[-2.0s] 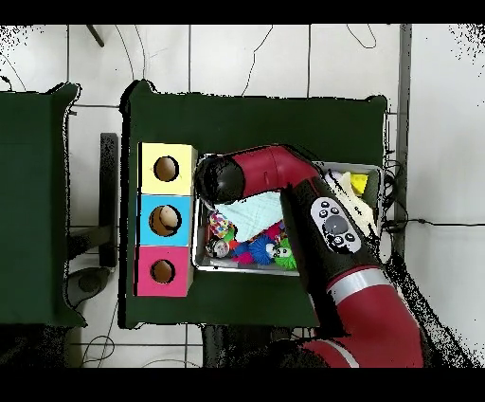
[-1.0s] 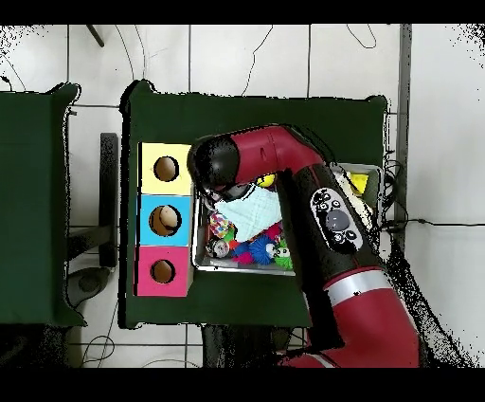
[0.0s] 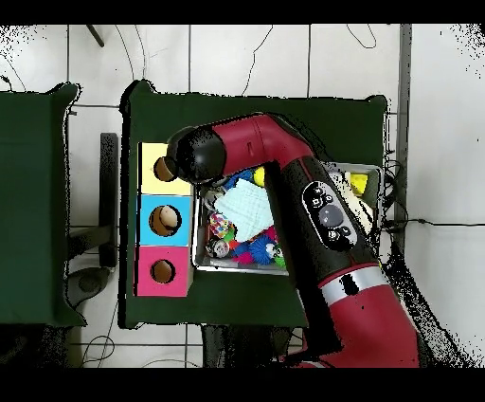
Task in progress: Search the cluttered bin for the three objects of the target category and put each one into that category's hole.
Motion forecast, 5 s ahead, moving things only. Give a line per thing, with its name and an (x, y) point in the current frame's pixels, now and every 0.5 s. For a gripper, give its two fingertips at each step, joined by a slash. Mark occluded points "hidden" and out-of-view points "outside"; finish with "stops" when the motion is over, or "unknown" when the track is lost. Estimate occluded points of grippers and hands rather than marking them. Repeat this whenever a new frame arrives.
gripper: (204, 163)/(204, 163) (196, 158)/(196, 158) (194, 157)/(194, 157) (189, 162)/(199, 148) (190, 160)/(200, 146) (197, 160)/(206, 145) (209, 156)/(216, 141) (213, 158)/(221, 143) (210, 164)/(217, 150) (211, 167)/(217, 153) (225, 171)/(230, 157)

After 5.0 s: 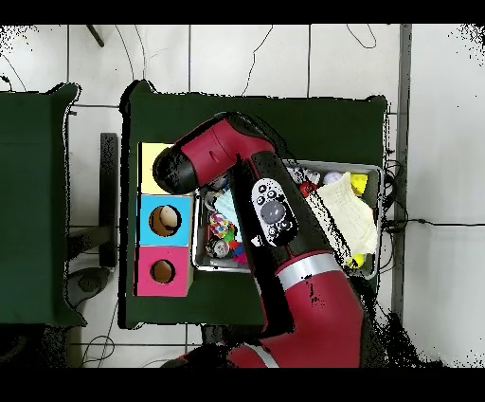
gripper: (225, 171)/(230, 157) (231, 170)/(236, 156) (230, 174)/(236, 160) (234, 176)/(240, 163) (234, 176)/(241, 163) (233, 177)/(242, 164) (233, 174)/(242, 161) (235, 174)/(245, 161) (235, 171)/(245, 158) (229, 174)/(239, 162) (224, 179)/(234, 167)

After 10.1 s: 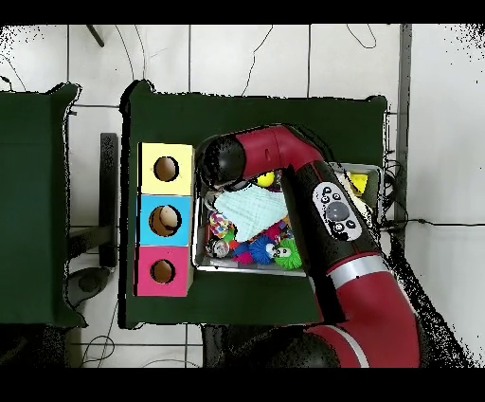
gripper: (226, 172)/(226, 172) (224, 172)/(224, 172) (220, 167)/(220, 167) (218, 164)/(218, 164) (223, 163)/(223, 163) (225, 158)/(225, 158) (223, 161)/(223, 161) (223, 168)/(223, 168) (223, 175)/(223, 175) (226, 189)/(226, 189) (226, 193)/(226, 193)

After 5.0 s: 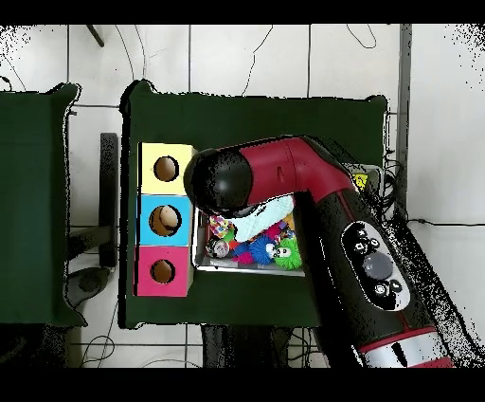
gripper: (226, 193)/(226, 193) (226, 193)/(226, 193) (223, 194)/(223, 194) (219, 194)/(219, 194) (208, 193)/(208, 193) (191, 196)/(191, 196) (174, 202)/(174, 202) (176, 205)/(176, 205) (184, 205)/(184, 205) (185, 208)/(185, 208) (186, 211)/(186, 211)

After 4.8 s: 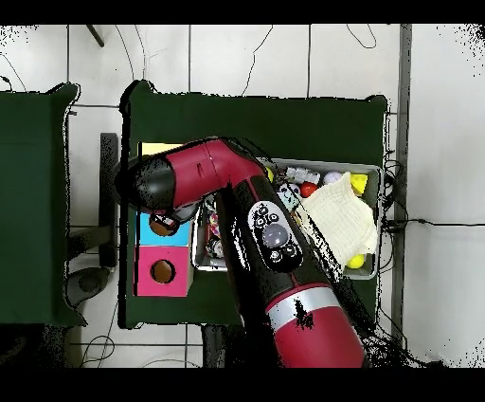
gripper: (186, 209)/(186, 209) (186, 215)/(186, 215) (185, 223)/(185, 223) (182, 221)/(182, 221) (186, 219)/(186, 219) (185, 216)/(185, 216) (181, 219)/(181, 219) (174, 219)/(174, 219) (162, 220)/(162, 220) (158, 218)/(158, 218) (157, 224)/(157, 224)

